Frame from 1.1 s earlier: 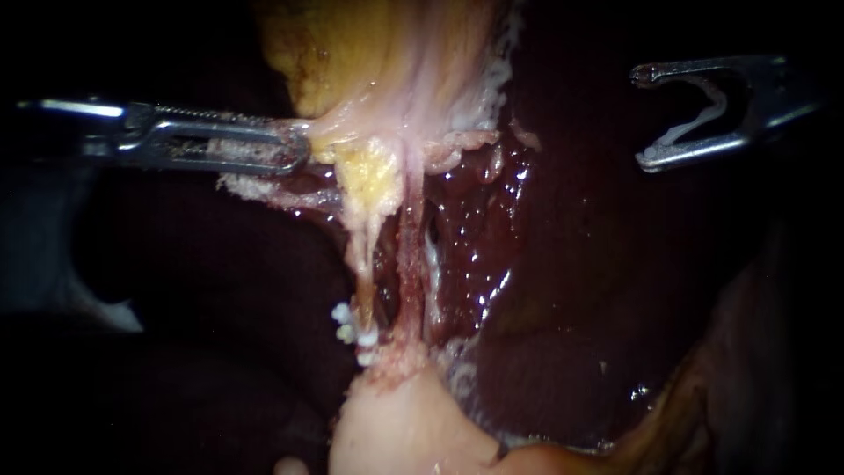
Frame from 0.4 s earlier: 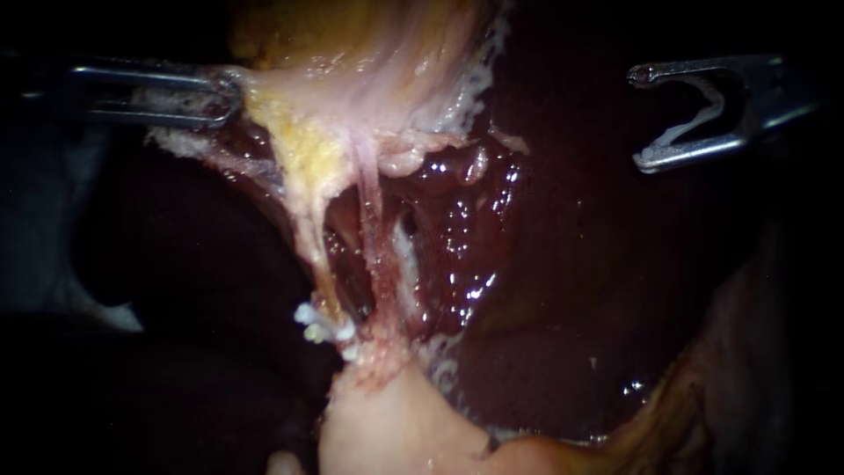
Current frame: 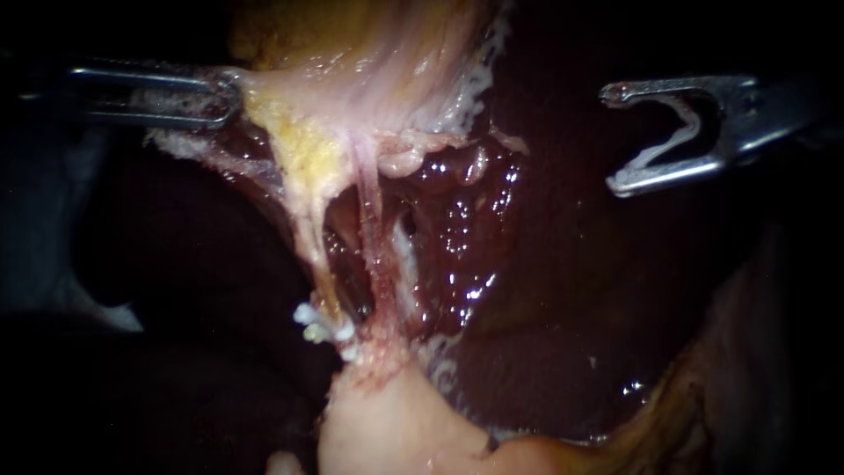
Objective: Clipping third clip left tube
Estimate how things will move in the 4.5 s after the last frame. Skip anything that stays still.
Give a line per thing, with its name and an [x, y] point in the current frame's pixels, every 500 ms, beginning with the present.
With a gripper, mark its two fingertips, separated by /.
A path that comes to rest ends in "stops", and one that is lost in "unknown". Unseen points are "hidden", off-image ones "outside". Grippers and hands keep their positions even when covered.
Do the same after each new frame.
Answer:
white surgical clip: [663, 133] [554, 220] [442, 282] [402, 277] [363, 271] [321, 266] [307, 257] [307, 249] [294, 253] [297, 251]
left gripper: [240, 102]/[244, 79] [243, 104]/[247, 80] [244, 106]/[248, 82] [246, 107]/[250, 83] [248, 109]/[252, 85] [252, 111]/[256, 86] stops
right gripper: [603, 95]/[611, 187] [492, 177]/[500, 276] [389, 249]/[394, 338] [353, 244]/[353, 331] [316, 238]/[311, 323] [270, 237]/[264, 315] [253, 231]/[245, 306] [251, 223]/[240, 298] [237, 240]/[231, 278] [237, 247]/[237, 263]

